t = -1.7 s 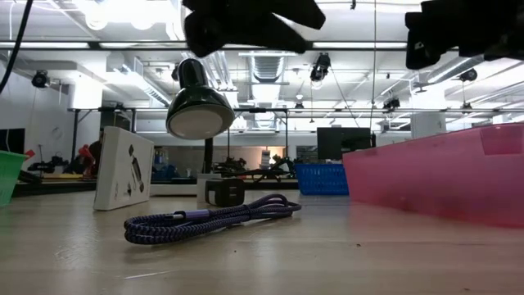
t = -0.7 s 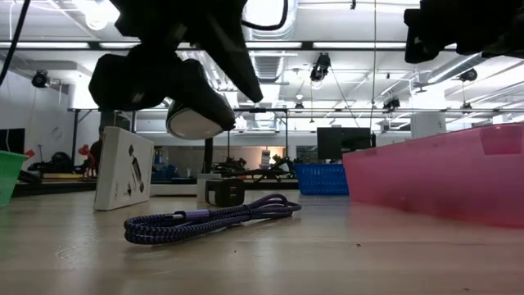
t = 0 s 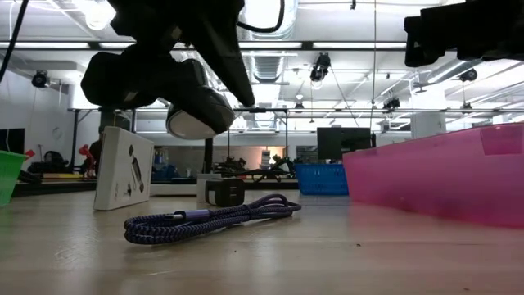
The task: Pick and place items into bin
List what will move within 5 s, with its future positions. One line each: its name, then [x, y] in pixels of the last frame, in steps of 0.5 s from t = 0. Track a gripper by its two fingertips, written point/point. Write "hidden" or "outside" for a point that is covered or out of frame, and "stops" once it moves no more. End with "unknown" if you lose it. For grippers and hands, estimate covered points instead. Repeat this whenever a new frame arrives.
purple braided cable: [213, 219] [213, 219] [213, 219] [213, 219] [213, 219] [213, 219] [213, 219] [213, 219] [212, 218] [216, 183] [286, 111]
robot's left gripper: [228, 122]/[250, 102] [253, 116]/[279, 97] [240, 154]/[269, 139] [231, 162]/[254, 152] [216, 185]/[238, 178] [222, 192]/[246, 185] [225, 220]/[248, 213] [215, 236]/[238, 230] [212, 243]/[215, 242] [205, 209]/[206, 208] [311, 76]/[311, 76]
robot's right gripper: [414, 19]/[402, 25] [414, 23]/[402, 28] [413, 24]/[402, 29] [414, 24]/[402, 29] [413, 25]/[402, 31] [414, 29]/[402, 34] [414, 31]/[403, 35] [414, 31]/[403, 35] [414, 31]/[403, 35] [412, 28]/[404, 31] [414, 26]/[402, 31]

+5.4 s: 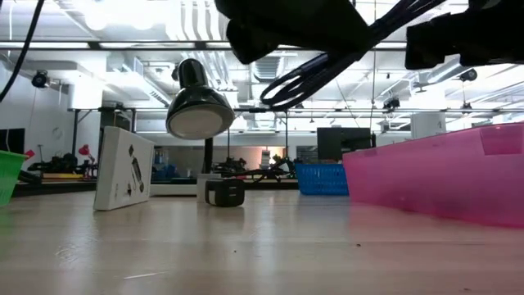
purple braided cable: [354, 48] [346, 54] [354, 60] [354, 65] [356, 68] [357, 62] [358, 64] [357, 66] [357, 69] [364, 77] [382, 91]
robot's left gripper: [360, 41]/[361, 41] [342, 55]/[343, 55] [351, 61]/[351, 61] [349, 67]/[350, 67] [352, 70]/[352, 70] [353, 67]/[354, 67] [353, 67]/[354, 67] [353, 67]/[354, 67] [352, 69]/[353, 69] [346, 69]/[361, 67] [346, 68]/[361, 67]
robot's right gripper: [429, 26]/[406, 34] [447, 15]/[410, 29] [414, 21]/[389, 32] [412, 22]/[388, 33] [397, 22]/[380, 33] [383, 24]/[366, 35] [370, 38]/[360, 45] [367, 42]/[363, 45] [366, 47]/[365, 47] [369, 56]/[369, 56] [396, 68]/[395, 68]

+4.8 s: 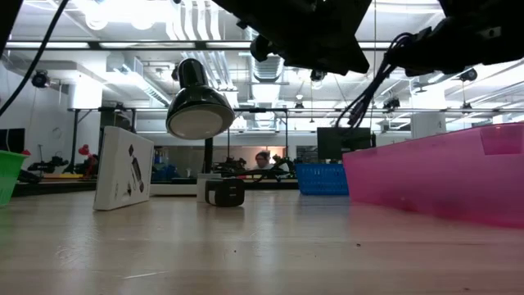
purple braided cable: [375, 84] [393, 103] [402, 114] [412, 118] [415, 118] [414, 112] [418, 128] [423, 159] [429, 190] [430, 197] [430, 197]
robot's left gripper: [346, 68]/[362, 67] [345, 68]/[361, 67] [345, 69]/[361, 67] [345, 69]/[361, 68] [344, 73]/[359, 72] [343, 74]/[359, 73] [343, 74]/[359, 72] [343, 74]/[359, 73] [344, 74]/[360, 72] [333, 69]/[348, 68] [278, 71]/[293, 57]
robot's right gripper: [384, 60]/[383, 60] [403, 82]/[402, 82] [406, 91]/[406, 91] [421, 96]/[421, 95] [425, 100]/[425, 100] [430, 97]/[430, 97] [429, 83]/[422, 79] [430, 73]/[417, 68] [427, 63]/[416, 60] [428, 67]/[417, 63] [428, 68]/[418, 65]

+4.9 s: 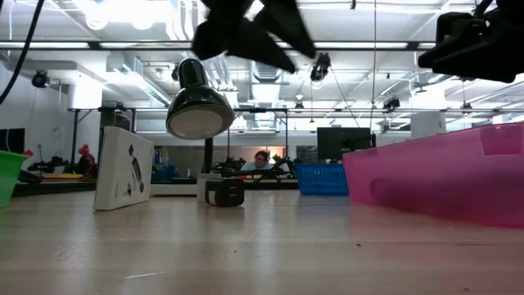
white Acer product box: [124, 168] [124, 168] [124, 168] [124, 168] [124, 168] [124, 168] [125, 168] [127, 168] [132, 168] [135, 162] [146, 127]
robot's left gripper: [294, 66]/[310, 54] [234, 66]/[253, 47] [173, 88]/[193, 79] [140, 101]/[161, 97] [124, 124]/[144, 123] [124, 143]/[145, 142] [123, 154]/[144, 153] [128, 154]/[139, 153] [129, 155]/[132, 155] [136, 146]/[138, 146] [145, 113]/[148, 111]

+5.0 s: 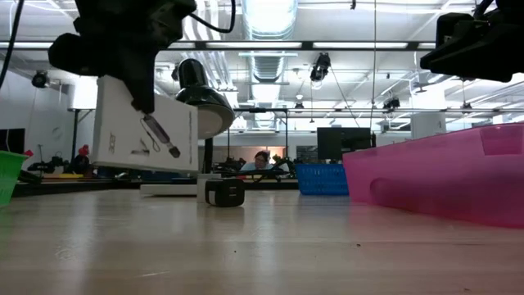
white Acer product box: [146, 127] [211, 90] [276, 39] [326, 8] [340, 5] [334, 31] [323, 63] [319, 95] [326, 114] [332, 124] [332, 130]
robot's left gripper: [145, 113]/[148, 111] [206, 76]/[209, 73] [263, 32]/[266, 30] outside outside [321, 27]/[323, 27] [309, 59]/[311, 61] [306, 95]/[307, 97] [316, 105]/[317, 107] [328, 119]/[329, 121] [324, 125]/[325, 127]
robot's right gripper: [426, 68]/[419, 66] [426, 68]/[420, 66] [426, 68]/[420, 66] [426, 68]/[420, 66] [426, 68]/[420, 66] [426, 68]/[420, 67] [428, 74]/[422, 73] [412, 54]/[409, 53] [412, 65]/[408, 62] stops

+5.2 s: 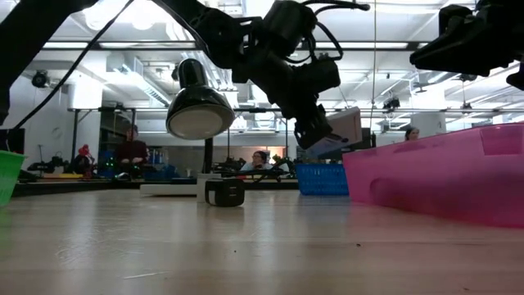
white Acer product box: [331, 132] [333, 137] [330, 144] [330, 152] [330, 154] [330, 153] [329, 153] [329, 153] [328, 153] [327, 165] [325, 179]
robot's left gripper: [324, 126]/[325, 128] [324, 131]/[325, 133] [322, 136]/[323, 138] [324, 148]/[324, 150] [323, 149]/[324, 151] [325, 144]/[326, 146] [321, 147]/[322, 149] [320, 147]/[322, 150] [320, 147]/[322, 151] [319, 145]/[323, 153] [320, 142]/[325, 152]

